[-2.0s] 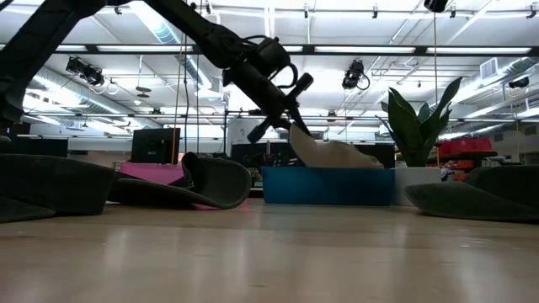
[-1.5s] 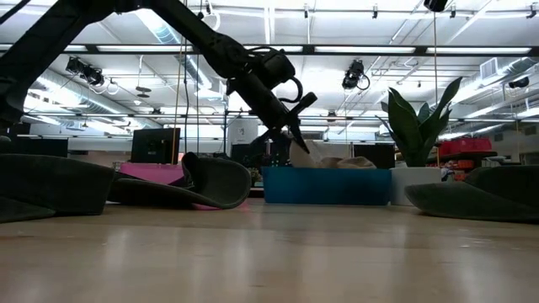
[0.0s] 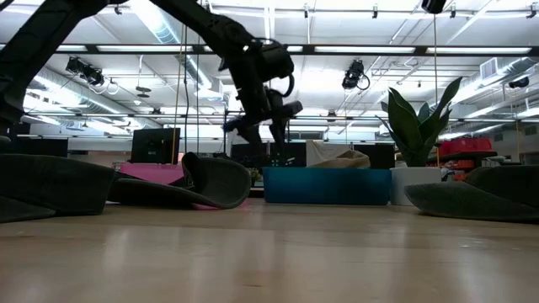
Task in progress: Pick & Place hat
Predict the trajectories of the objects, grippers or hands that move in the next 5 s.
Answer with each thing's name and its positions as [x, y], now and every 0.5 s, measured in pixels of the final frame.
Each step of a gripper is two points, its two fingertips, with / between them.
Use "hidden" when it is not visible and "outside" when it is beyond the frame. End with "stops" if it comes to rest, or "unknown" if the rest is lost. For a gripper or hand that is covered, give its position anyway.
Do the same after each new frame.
robot's left gripper: [267, 152]/[284, 149] [270, 104]/[285, 102] [270, 66]/[277, 63] [251, 61]/[252, 60] [247, 27]/[248, 26] [235, 19]/[250, 9] [238, 49]/[256, 41] [226, 56]/[240, 52] [228, 50]/[241, 47] stops
robot's right gripper: outside outside outside outside outside outside outside [471, 3]/[468, 21] [537, 86]/[535, 106] [521, 158]/[518, 165] [537, 206]/[530, 206]

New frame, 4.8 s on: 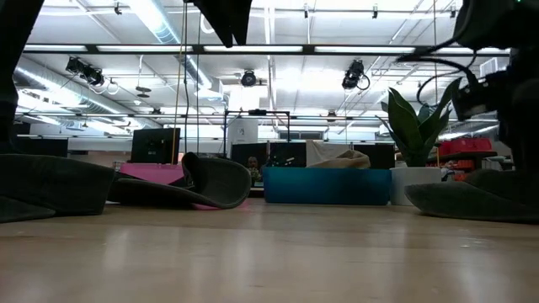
dark green cap: [492, 196] [494, 199] [492, 185] [438, 88] [408, 52] [406, 42] [406, 40] [375, 15] [366, 8] [357, 9] [341, 10]
robot's left gripper: [229, 48]/[240, 45] [232, 48]/[245, 44] [232, 48]/[249, 44] [252, 50]/[272, 42] [288, 45]/[306, 32] [256, 8]/outside [278, 38]/[293, 19] outside outside outside outside
robot's right gripper: [530, 185]/[523, 188] [537, 218]/[535, 218] [523, 169]/[523, 169] [452, 67]/[452, 67] [424, 32]/[424, 32] [422, 22]/[422, 22] [421, 20]/[421, 20] outside outside outside outside

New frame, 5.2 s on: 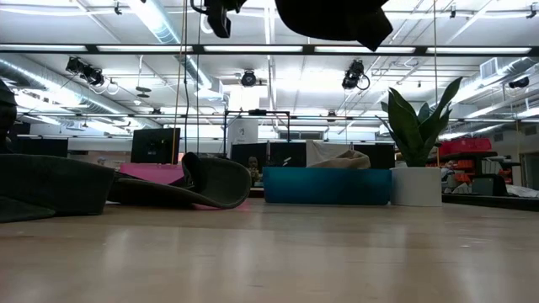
dark green cap: [334, 10] [335, 11] [336, 13] [338, 15] [298, 43] [248, 78] [217, 112] [204, 135] [201, 139] [224, 141] [208, 157]
robot's left gripper: outside outside outside outside outside [224, 19]/[224, 18] [216, 72]/[216, 72] [207, 104]/[207, 104] [200, 103]/[201, 103] [223, 104]/[223, 104] [210, 129]/[211, 129]

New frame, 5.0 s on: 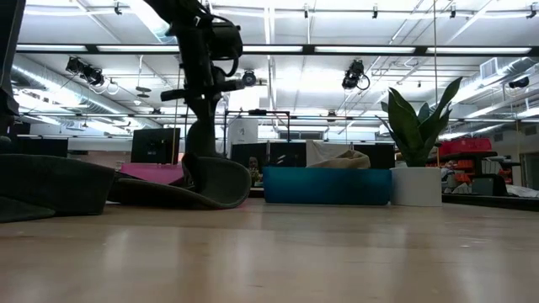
dark green cap: [208, 157] [236, 154] [236, 158] [233, 161] [227, 161] [214, 175] [211, 178] stops
pink plastic bin: [184, 185] [202, 183] stops
robot's left gripper: [210, 129]/[211, 129] [234, 119]/[235, 118] [236, 130]/[237, 129] [231, 135]/[238, 133] [221, 136]/[242, 132] [200, 108]/[222, 109] [214, 90]/[238, 80] [214, 73]/[245, 60] [159, 71]/[196, 69] [134, 121]/[166, 126] [118, 159]/[151, 159]

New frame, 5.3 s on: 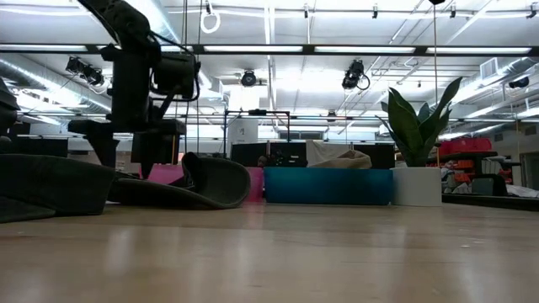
black cap: [175, 183] [181, 184] [179, 185] [190, 161] [209, 120] [243, 45] [266, 17] [264, 37] [256, 67] [245, 90] [219, 89]
robot's left gripper: [115, 178]/[147, 177] [122, 192]/[154, 189] [123, 200]/[141, 200] [137, 188]/[138, 188] [202, 85]/[202, 85] outside outside outside [240, 28]/[241, 27] [233, 51]/[233, 51] [208, 42]/[208, 41]

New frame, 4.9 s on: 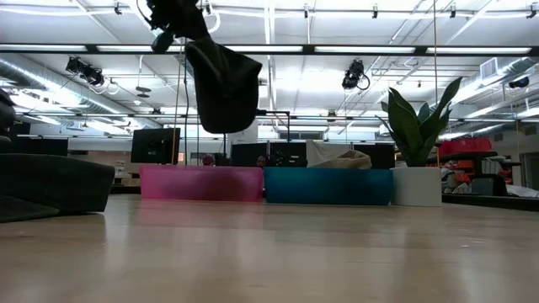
black cap: [225, 85] [196, 103] [187, 125] [179, 142] [184, 149] [193, 150] [200, 152] [206, 160] [210, 163] stops
robot's left gripper: [212, 45]/[212, 45] [191, 61]/[191, 61] [175, 83]/[176, 83] [170, 100]/[171, 99] [175, 114]/[175, 114] [192, 122]/[193, 122] [197, 119]/[198, 118] [211, 138]/[212, 138] [219, 141]/[222, 140] [236, 134]/[252, 125] [248, 114]/[266, 100]

